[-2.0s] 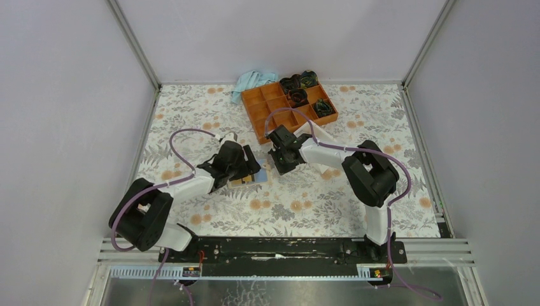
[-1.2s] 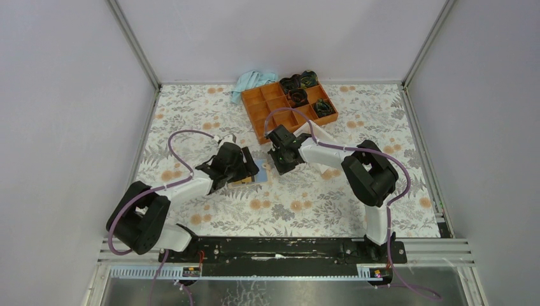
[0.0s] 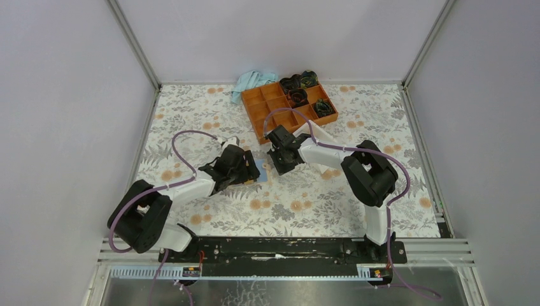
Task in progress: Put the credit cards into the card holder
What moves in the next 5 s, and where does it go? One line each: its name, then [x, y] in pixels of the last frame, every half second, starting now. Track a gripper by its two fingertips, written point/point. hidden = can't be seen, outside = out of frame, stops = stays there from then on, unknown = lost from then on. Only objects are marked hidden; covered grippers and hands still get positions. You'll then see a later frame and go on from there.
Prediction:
robot's left gripper: [243, 177]/[259, 172] [243, 176]/[259, 171] [244, 174]/[260, 170] [245, 172]/[261, 168] [241, 170]/[257, 165] [242, 171]/[258, 167] [245, 170]/[261, 166] [247, 171]/[263, 167] [248, 171]/[263, 167] [249, 168]/[264, 164] [247, 166]/[262, 162]

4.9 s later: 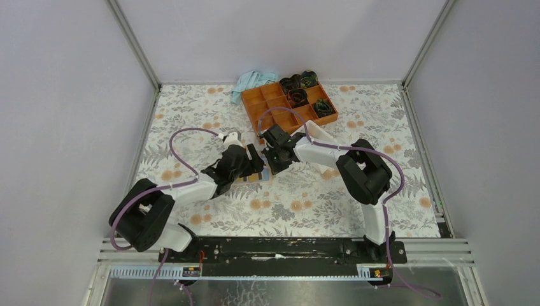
robot's left gripper: [247, 165]/[263, 161] [246, 169]/[262, 165] [247, 168]/[263, 164] [249, 168]/[264, 164] [252, 168]/[267, 165] [253, 168]/[268, 165] [255, 168]/[270, 164] [256, 168]/[272, 164] stops

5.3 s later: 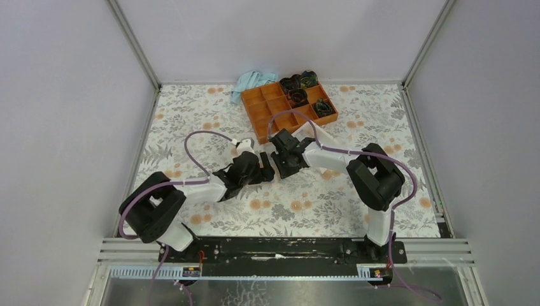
robot's left gripper: [256, 173]/[273, 171] [251, 169]/[269, 166] [241, 175]/[258, 171] [236, 177]/[254, 172] [235, 180]/[253, 175] [228, 173]/[246, 167] [228, 176]/[245, 170] [229, 176]/[245, 170] [232, 179]/[248, 173] [236, 181]/[252, 175] [237, 182]/[253, 176]
robot's right gripper: [282, 177]/[285, 175] [274, 176]/[278, 174] [268, 179]/[275, 177] [266, 179]/[272, 177] [262, 178]/[268, 177] [263, 177]/[267, 177] [264, 177]/[268, 177] [266, 177]/[267, 177] [268, 176]/[268, 176] [269, 173]/[269, 173] [266, 170]/[266, 170]

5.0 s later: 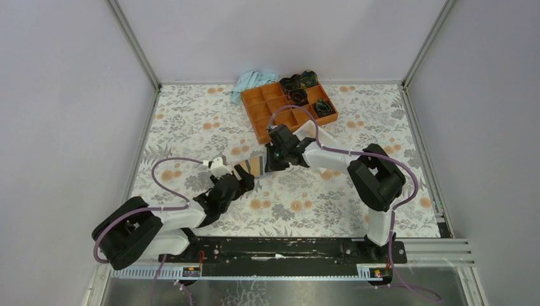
robot's right gripper: [266, 170]/[266, 170] [263, 165]/[263, 165] [263, 164]/[263, 164] [268, 172]/[274, 171] [270, 169]/[276, 168] [269, 167]/[278, 166] [268, 169]/[276, 168] [264, 167]/[272, 166] [261, 164]/[268, 164] [258, 162]/[265, 162] [252, 163]/[259, 163]

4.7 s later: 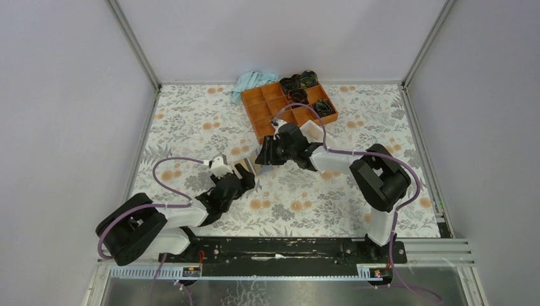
robot's left gripper: [237, 181]/[253, 175] [237, 181]/[253, 175] [236, 182]/[251, 176] [233, 184]/[248, 177] [237, 176]/[252, 170] [241, 167]/[256, 160] stops
robot's right gripper: [256, 162]/[263, 161] [250, 162]/[257, 162] [246, 166]/[253, 166] [244, 166]/[251, 166] [254, 158]/[262, 158] [273, 140]/[286, 138] [297, 132]/[312, 130] [302, 132]/[316, 130] [300, 134]/[313, 132] [301, 133]/[309, 132] [303, 132]/[308, 131]

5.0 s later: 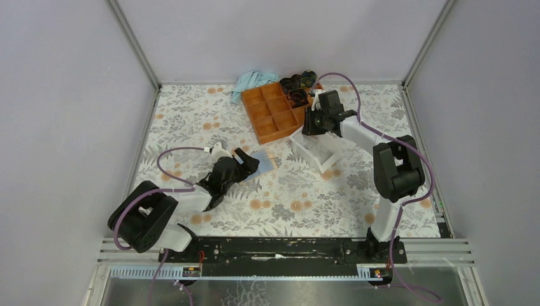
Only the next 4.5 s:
gold credit card: hidden [313, 135] [315, 134] [317, 133] [325, 128] [310, 133] [285, 147] [276, 150] [270, 149] [268, 150]
robot's left gripper: [244, 167]/[257, 160] [244, 168]/[257, 160] [244, 168]/[257, 160] [244, 168]/[257, 160] [244, 167]/[257, 159] [249, 160]/[260, 153] [257, 163]/[264, 159] [262, 160]/[267, 159] [263, 158]/[266, 157] [263, 155]/[265, 155]
robot's right gripper: [303, 132]/[308, 131] [305, 130]/[308, 129] [312, 127]/[313, 127] [320, 124]/[320, 124] [327, 116]/[327, 116] [316, 124]/[316, 124] [292, 141]/[292, 141] [286, 146]/[286, 146] [283, 144]/[283, 144] [281, 146]/[281, 146]

